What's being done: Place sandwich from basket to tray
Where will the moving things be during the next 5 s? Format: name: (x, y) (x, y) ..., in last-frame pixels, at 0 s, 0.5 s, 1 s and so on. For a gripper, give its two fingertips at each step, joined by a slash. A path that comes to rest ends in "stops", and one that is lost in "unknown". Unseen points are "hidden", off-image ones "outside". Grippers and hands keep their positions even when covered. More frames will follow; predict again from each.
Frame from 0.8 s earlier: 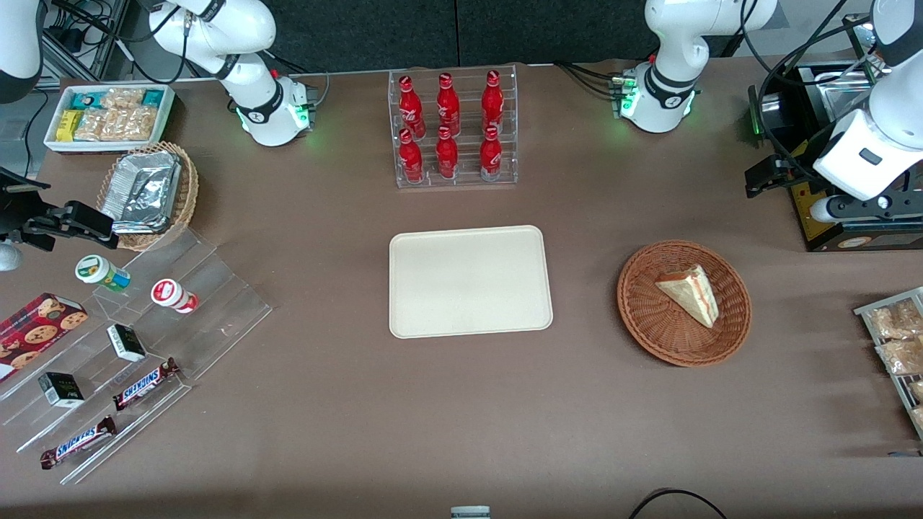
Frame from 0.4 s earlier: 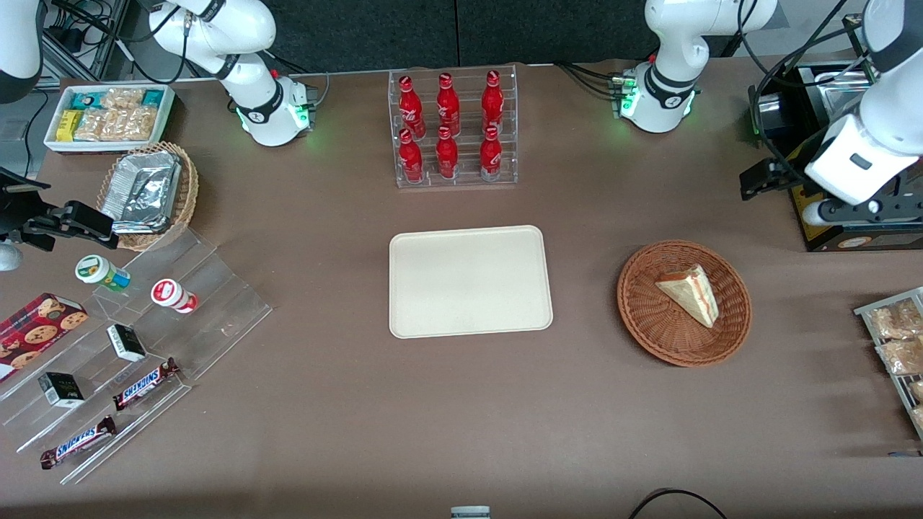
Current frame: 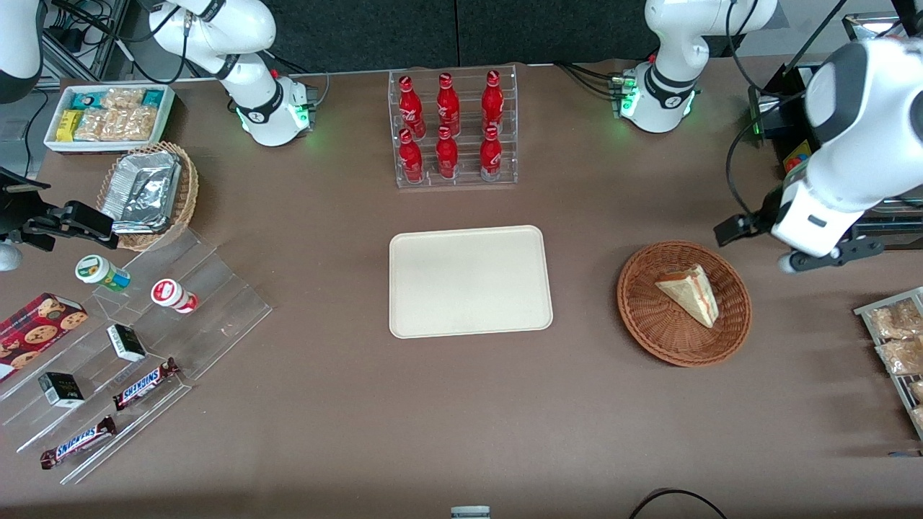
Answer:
triangular sandwich: (691, 294) (691, 294) (691, 294) (691, 294) (692, 294) (689, 297) (662, 299) (564, 293) (507, 287) (484, 283) (478, 278)
gripper: (721, 241)/(770, 230) (706, 276)/(746, 258) (699, 288)/(732, 265) (689, 296)/(716, 270) (681, 295)/(703, 270) (687, 287)/(696, 277) (662, 289)/(668, 284) (556, 271)/(564, 269) (495, 260)/(503, 259) (479, 266)/(486, 265) (476, 264)/(482, 263)

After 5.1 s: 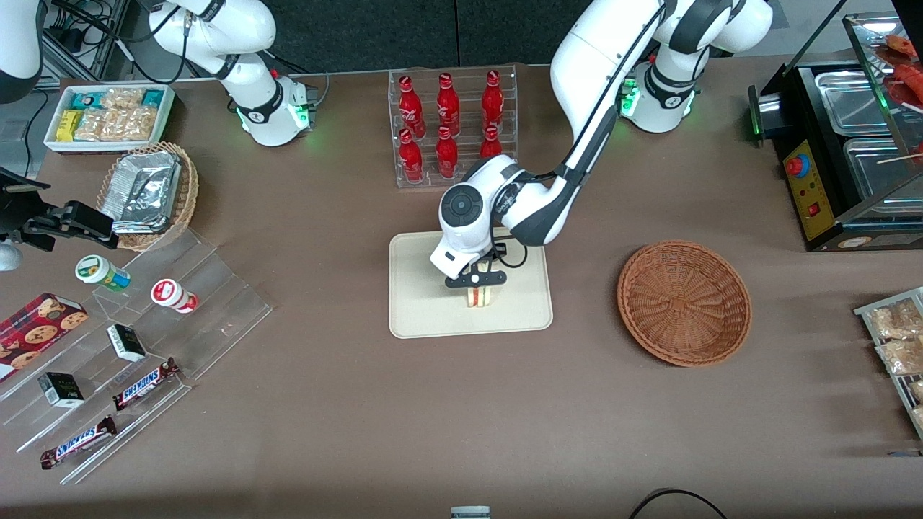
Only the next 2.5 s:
gripper: (475, 264)/(483, 263) (463, 265)/(495, 261) (457, 267)/(494, 263) (483, 277)/(525, 278) (565, 296)/(612, 298) (628, 299)/(677, 300)

